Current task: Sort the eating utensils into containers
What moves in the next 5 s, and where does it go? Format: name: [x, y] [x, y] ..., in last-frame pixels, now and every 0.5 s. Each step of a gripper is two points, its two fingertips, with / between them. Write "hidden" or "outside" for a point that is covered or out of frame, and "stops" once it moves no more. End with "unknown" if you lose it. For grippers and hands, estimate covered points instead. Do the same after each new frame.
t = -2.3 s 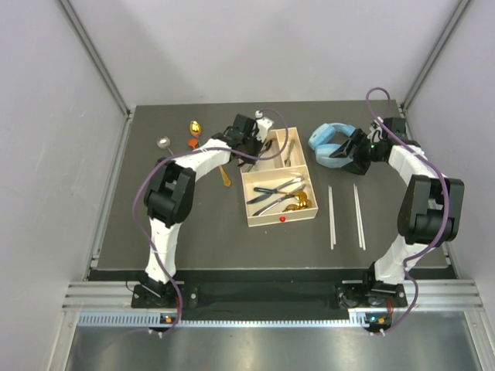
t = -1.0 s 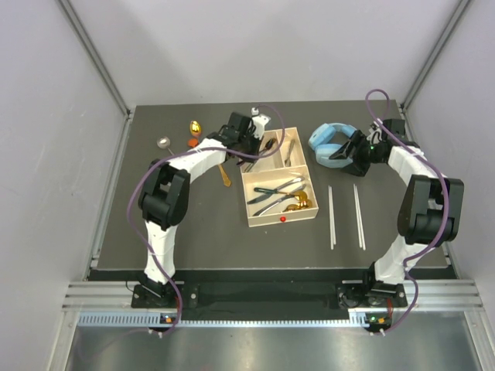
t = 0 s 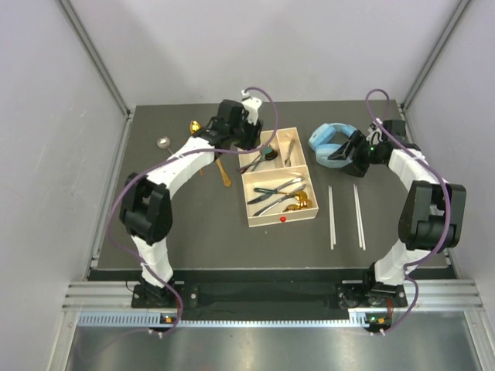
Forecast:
robot's left gripper: [250, 138]/[260, 143] [225, 136]/[234, 136] [215, 151]/[226, 149] [215, 153]/[226, 152] [202, 140]/[214, 137] [211, 104]/[230, 91] [220, 128]/[226, 107] [224, 99]/[247, 88] [222, 131]/[246, 135] [234, 139]/[252, 146] [238, 151]/[251, 156]
robot's right gripper: [329, 158]/[339, 169] [311, 159]/[324, 168] [306, 173]/[319, 181] [293, 184]/[307, 190] [306, 163]/[324, 165] [310, 85]/[327, 84] [312, 44]/[320, 47] [303, 46]/[322, 50] [280, 104]/[302, 106] [289, 136]/[312, 139] [292, 142]/[315, 146]

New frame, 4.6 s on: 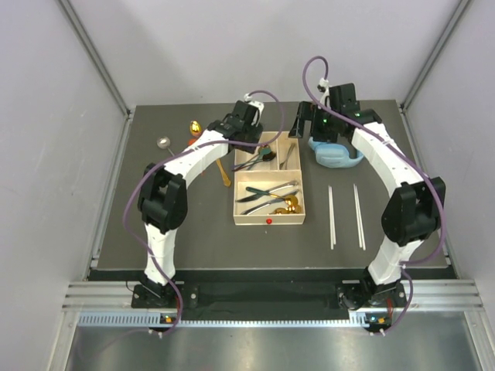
robot's left gripper: [236, 141]/[250, 147] [239, 153]/[252, 159] [245, 163]/[250, 165] [246, 161]/[248, 162] [246, 159]/[246, 159] [256, 156]/[257, 156] [259, 156]/[259, 156] [248, 160]/[249, 160] [242, 159]/[253, 164] [249, 162]/[250, 162] [254, 156]/[254, 157]
robot's right gripper: [289, 136]/[313, 139] [293, 143]/[316, 147] [295, 147]/[317, 152] [294, 149]/[316, 154] [294, 150]/[316, 156] [297, 151]/[318, 157] [299, 150]/[320, 157] [300, 153]/[321, 161] stops

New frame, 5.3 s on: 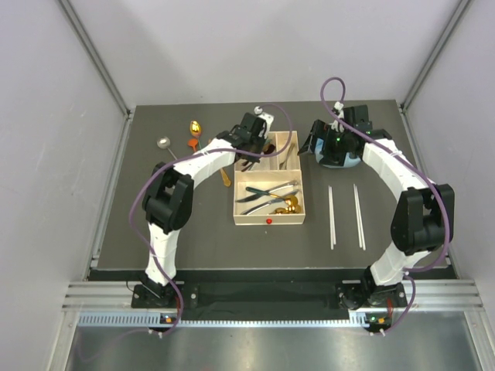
round silver spoon: [172, 154] [172, 154] [172, 154] [172, 154] [172, 154] [172, 154] [172, 154] [172, 154] [172, 154] [173, 157] [181, 168]
robot's left gripper: [255, 156]/[255, 156] [252, 158]/[256, 160] [245, 154]/[256, 160] [237, 135]/[249, 136] [190, 148]/[199, 144] [181, 158]/[187, 154] [174, 165]/[180, 161] [170, 159]/[176, 154] [170, 159]/[175, 154] [170, 156]/[170, 156] [182, 169]/[182, 169]
robot's right gripper: [299, 153]/[320, 162] [299, 157]/[320, 165] [300, 156]/[320, 165] [301, 153]/[321, 162] [303, 134]/[324, 144] [302, 136]/[323, 146] [299, 137]/[319, 147] stops

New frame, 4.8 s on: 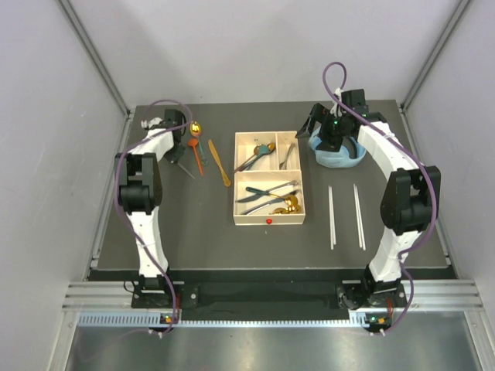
round silver spoon: [176, 161] [194, 183] [214, 145] [241, 132] [251, 141] [256, 152] [255, 154] [258, 153] stops
robot's left gripper: [175, 161]/[175, 161] [193, 179]/[193, 179] [211, 134]/[211, 134] [242, 132]/[242, 132] [253, 133]/[253, 133] [258, 153]/[258, 153] [254, 155]/[254, 155] [256, 151]/[257, 151] [257, 150]/[261, 152] [226, 115]/[232, 116] [191, 154]/[199, 151]
robot's right gripper: [297, 136]/[316, 147] [296, 139]/[315, 151] [296, 144]/[314, 155] [297, 148]/[316, 160] [300, 148]/[318, 161] [300, 154]/[318, 167] [303, 155]/[320, 169] [304, 151]/[320, 164] [303, 150]/[320, 164] [303, 150]/[320, 163] [303, 146]/[320, 160]

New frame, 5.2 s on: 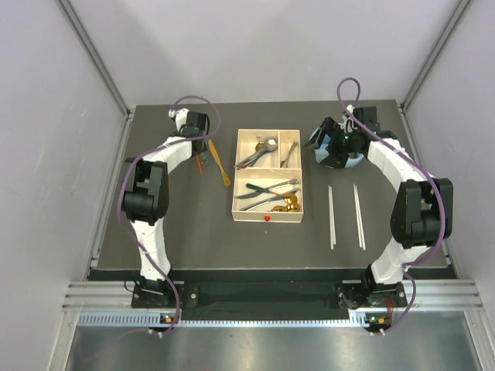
round silver spoon: [259, 152] [259, 152] [259, 152] [259, 152] [259, 152] [259, 152] [259, 152] [259, 152] [258, 150] [255, 145] [254, 144]
orange spoon: [196, 155] [196, 155] [197, 155] [197, 157] [213, 160] [234, 155] [256, 150] stops
robot's left gripper: [189, 153]/[197, 149] [187, 153]/[195, 149] [188, 150]/[195, 147] [195, 150]/[195, 150] [195, 143]/[195, 143] [260, 134]/[260, 134] [263, 144]/[263, 144] [262, 150]/[262, 150] [262, 151]/[265, 154] [248, 133]/[254, 134] [233, 115]/[238, 115]

